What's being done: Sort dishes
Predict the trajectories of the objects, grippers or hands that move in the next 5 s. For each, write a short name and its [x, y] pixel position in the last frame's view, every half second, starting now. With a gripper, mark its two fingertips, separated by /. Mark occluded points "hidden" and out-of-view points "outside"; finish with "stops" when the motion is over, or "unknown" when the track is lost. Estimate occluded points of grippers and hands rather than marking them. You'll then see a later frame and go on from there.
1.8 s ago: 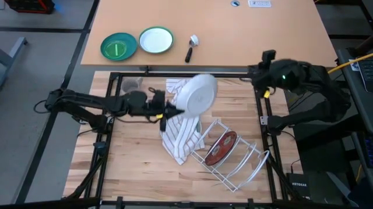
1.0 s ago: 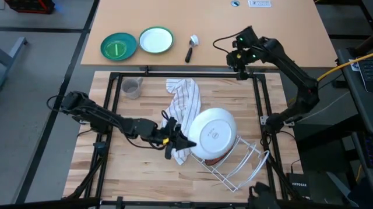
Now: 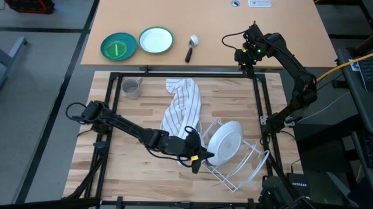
white wire dish rack: [230, 156] [227, 154] [222, 148] [219, 145] stops
dark red plate: hidden [218, 146] [215, 139] [212, 136] stops
robot's left gripper: [214, 155]/[214, 155] [213, 157]/[213, 157] [214, 154]/[214, 154] [214, 151]/[215, 152] [215, 152]/[216, 155] [207, 143]/[208, 146] [174, 138]/[174, 141] [172, 135]/[173, 141] [175, 137]/[176, 145] [176, 139]/[177, 142] [177, 141]/[177, 141]

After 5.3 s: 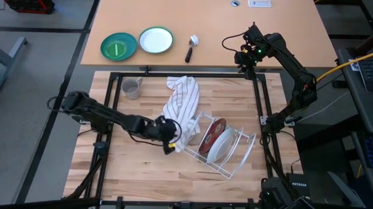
striped towel: [181, 115] [182, 99] [181, 90] [178, 88] [174, 91] stops
pale green plate: [178, 124] [178, 124] [178, 124] [178, 124] [178, 124] [178, 124] [178, 124] [178, 124] [178, 123] [177, 121] [173, 115]
robot's left gripper: [177, 135]/[177, 135] [169, 107]/[169, 107] [163, 67]/[163, 67] [164, 78]/[164, 79] [162, 85]/[165, 89] [159, 79]/[163, 83] [165, 117]/[166, 122] [167, 134]/[167, 139] [168, 132]/[167, 137] [169, 132]/[169, 135] [171, 133]/[171, 133]

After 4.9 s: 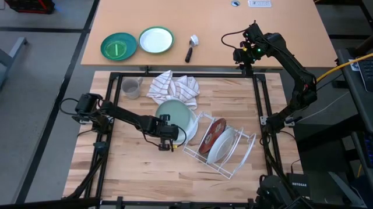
pale green plate: [173, 117] [170, 110] [184, 117] [197, 124] [203, 129] [204, 131] [203, 130] stops
robot's left gripper: [171, 133]/[171, 133] [172, 126]/[172, 126] [183, 123]/[183, 123] [192, 140]/[192, 140] [199, 143]/[199, 143] [203, 142]/[203, 142] [200, 139]/[201, 140] [200, 138]/[201, 144] [193, 139]/[194, 145] [175, 144]/[175, 150] [170, 140]/[170, 146]
robot's right gripper: [236, 69]/[236, 64] [236, 69]/[236, 64] [236, 69]/[236, 64] [230, 78]/[228, 74] [232, 92]/[228, 87] [234, 104]/[231, 99] [239, 110]/[235, 105] [241, 111]/[238, 106] stops

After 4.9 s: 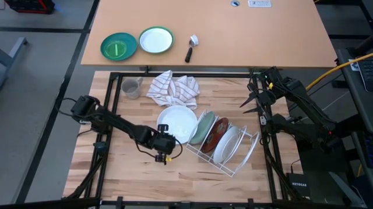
white plate: [178, 125] [178, 125] [177, 123] [175, 119] [173, 120] [172, 119] [181, 113] [190, 106] [206, 113] [229, 129] [238, 137]
robot's left gripper: [170, 141]/[170, 147] [170, 136]/[170, 142] [170, 136]/[170, 140] [170, 136]/[170, 137] [173, 138]/[173, 138] [171, 132]/[171, 132] [174, 126]/[174, 126] [180, 122]/[180, 122] [193, 127]/[193, 127] [219, 143]/[219, 143] [230, 151]/[230, 151]

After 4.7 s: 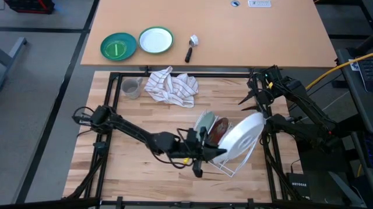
white plate: [226, 144] [224, 140] [223, 136] [222, 135] [220, 134] stops
pale green plate: [202, 128] [202, 124] [201, 121] [201, 119] [199, 116] stops
white plate: [240, 138] [236, 137] [234, 137] [232, 140] stops
white wire dish rack: [223, 143] [220, 140] [219, 137] [218, 135] stops
dark red plate: [215, 135] [213, 132] [212, 128] [212, 125] [212, 121] stops
robot's left gripper: [226, 149]/[226, 149] [230, 150]/[230, 150] [231, 142]/[231, 142] [228, 147]/[228, 147] [227, 145]/[228, 147] [226, 139]/[228, 145] [189, 101]/[193, 107] [145, 97]/[150, 101] [138, 105]/[142, 108] [157, 116]/[160, 120] [154, 110]/[156, 114]
robot's right gripper: [241, 110]/[239, 105] [241, 110]/[239, 104] [241, 110]/[239, 104] [241, 110]/[239, 104] [241, 110]/[239, 104] [241, 110]/[239, 104] [244, 111]/[241, 105] [262, 119]/[261, 112] [274, 111]/[276, 104] [263, 111]/[265, 104] [266, 110]/[268, 103]

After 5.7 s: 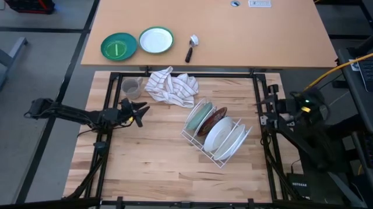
robot's left gripper: [148, 104]/[150, 107] [147, 103]/[149, 106] [146, 106]/[149, 109] [145, 106]/[148, 110] [145, 106]/[147, 109] [141, 96]/[144, 100] [139, 98]/[141, 101] stops
robot's right gripper: [255, 111]/[255, 104] [244, 104]/[245, 97] [234, 101]/[236, 96] [231, 104]/[232, 99] [230, 106]/[231, 101] [229, 109]/[230, 104] [229, 109]/[229, 104] [229, 109]/[229, 104] [229, 108]/[230, 103] [231, 106]/[233, 101] [232, 107]/[233, 102]

